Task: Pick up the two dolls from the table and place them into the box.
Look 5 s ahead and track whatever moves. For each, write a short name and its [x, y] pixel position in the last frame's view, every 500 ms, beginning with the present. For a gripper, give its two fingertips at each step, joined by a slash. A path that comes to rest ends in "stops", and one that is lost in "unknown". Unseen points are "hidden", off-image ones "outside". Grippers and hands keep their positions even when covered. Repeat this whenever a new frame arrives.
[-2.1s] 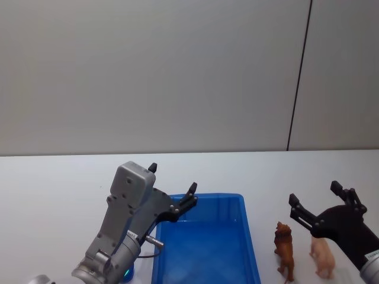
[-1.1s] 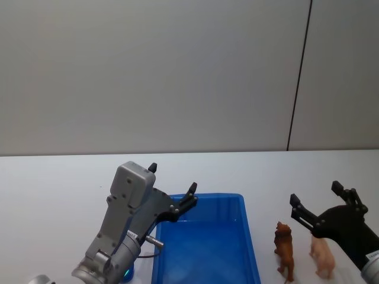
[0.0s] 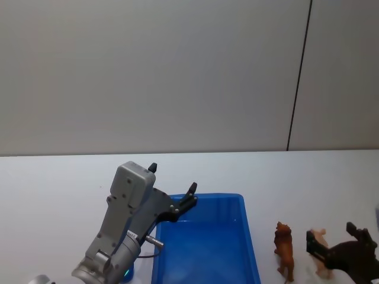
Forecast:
pink toy pig: [322, 253] [322, 253] [322, 246] [322, 239] [292, 221] [262, 204] [224, 207] [203, 260] [200, 273] stops
robot's right gripper: [308, 235]/[346, 226] [305, 252]/[341, 244] [311, 258]/[331, 254] [314, 244]/[329, 241] [297, 215]/[312, 211] [260, 209]/[274, 204] [218, 217]/[229, 210] [200, 229]/[221, 215] [212, 221]/[243, 203] [244, 217]/[279, 200] [266, 237]/[303, 223]

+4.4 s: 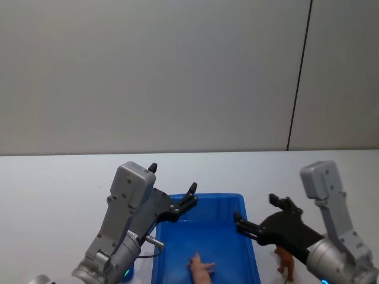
brown toy lion: [284, 249] [284, 249] [284, 249] [284, 249] [283, 245] [279, 229] [253, 205] [238, 222] [224, 243] [221, 246] [221, 246]
robot's right gripper: [235, 216]/[269, 199] [263, 230]/[299, 216] [271, 257]/[307, 244] [274, 269]/[304, 259] [277, 258]/[292, 253] [278, 244]/[288, 240] [252, 218]/[263, 214] [218, 205]/[231, 198] [206, 210]/[234, 195] [226, 205]/[261, 190] [255, 204]/[292, 192]

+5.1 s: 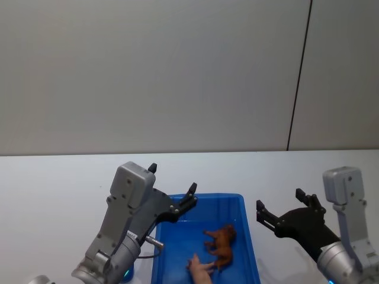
blue toy duck: [121, 267] [121, 267] [121, 267] [121, 267] [122, 265] [123, 253] [125, 242] [130, 233] [150, 236] [170, 239] [187, 241]
robot's left gripper: [153, 167]/[191, 186] [137, 179]/[175, 195] [113, 203]/[151, 215] [102, 229]/[139, 240] [103, 247]/[138, 258] [115, 251]/[134, 257] [119, 245]/[128, 248] [127, 213]/[133, 216] [154, 189]/[161, 192] [179, 176]/[201, 191] [184, 170]/[217, 194]
robot's right gripper: [259, 205]/[296, 193] [266, 205]/[303, 194] [268, 205]/[305, 194] stops

